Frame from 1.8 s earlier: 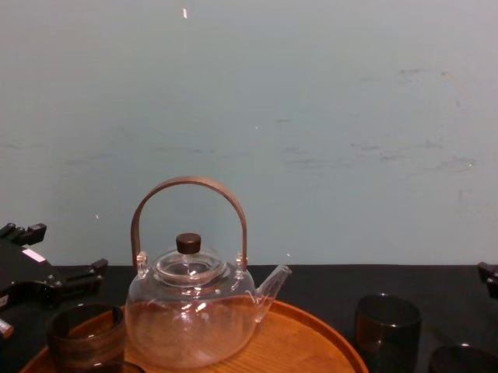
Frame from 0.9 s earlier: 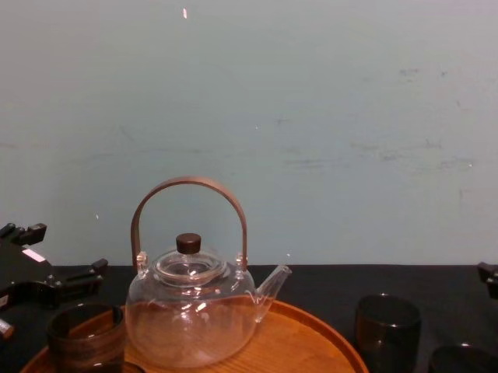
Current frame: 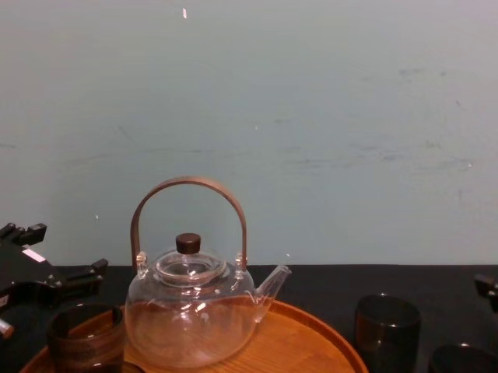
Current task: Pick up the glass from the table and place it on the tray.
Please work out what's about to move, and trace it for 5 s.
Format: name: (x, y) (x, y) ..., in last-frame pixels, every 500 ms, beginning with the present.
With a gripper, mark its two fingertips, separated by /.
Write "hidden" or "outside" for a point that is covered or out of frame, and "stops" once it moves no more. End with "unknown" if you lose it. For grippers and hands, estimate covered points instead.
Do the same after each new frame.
right gripper: (478, 284)/(496, 254) (471, 296)/(496, 265) (461, 320)/(496, 287) (468, 352)/(496, 316) outside outside outside outside (436, 371)/(486, 355) (436, 371)/(484, 356) (428, 371)/(475, 343)

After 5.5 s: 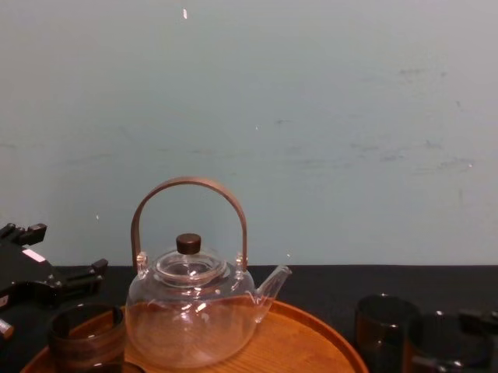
dark tinted glass: (448, 351) (384, 333) (315, 345) (267, 352) (241, 357) (229, 364) (226, 370) stops
right gripper: (416, 367)/(462, 321) (349, 340)/(398, 288) (279, 363)/(330, 307) (233, 371)/(284, 320) (209, 371)/(259, 327) (197, 371)/(247, 344) (192, 371)/(241, 363) (190, 371)/(242, 365) (210, 354)/(264, 332) (235, 330)/(290, 293) (260, 306)/(317, 253)

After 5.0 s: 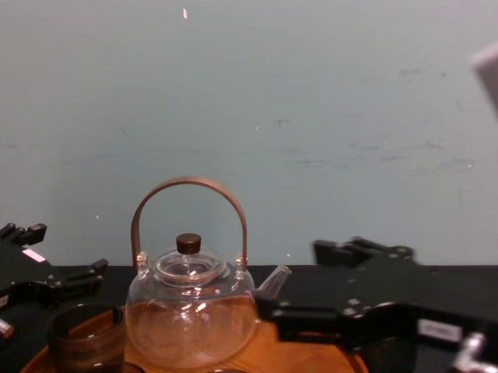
right gripper: (260, 306)/(317, 253) (357, 316)/(407, 274) (454, 326)/(496, 296) (412, 323)/(466, 295) (379, 332)/(430, 305) (382, 328)/(433, 302) (385, 325)/(436, 298) (388, 321)/(438, 295) (379, 323)/(429, 298) (371, 324)/(419, 300) (362, 327)/(410, 304)

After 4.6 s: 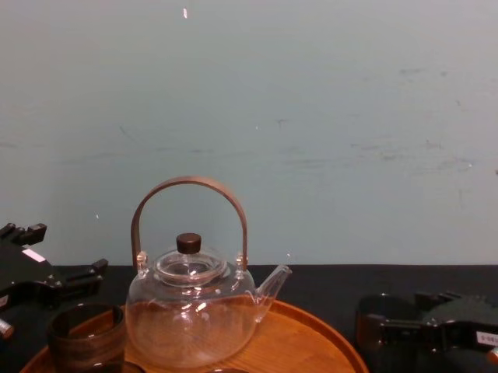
dark tinted glass: (387, 335) (387, 335) (387, 335) (387, 335) (387, 335) (379, 324) (357, 297) (331, 296) (315, 313) (308, 325) (304, 330)
right gripper: (369, 325)/(417, 301) (360, 327)/(408, 305) (361, 326)/(406, 305) (362, 326)/(406, 305) (362, 326)/(405, 305) (353, 317)/(397, 293) (332, 295)/(375, 263) (307, 296)/(349, 261) (292, 313)/(334, 278) (284, 325)/(326, 289) (280, 330)/(322, 294)

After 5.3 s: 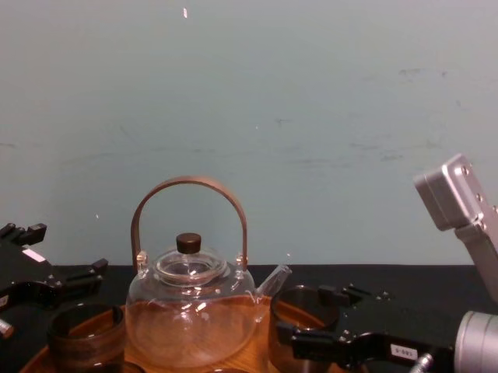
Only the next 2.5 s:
dark tinted glass: (303, 331) (301, 342) stops
right gripper: (279, 331)/(321, 295) (279, 330)/(325, 291) (290, 302)/(336, 263) (328, 252)/(376, 214) (397, 239)/(448, 204) (449, 273)/(492, 241)

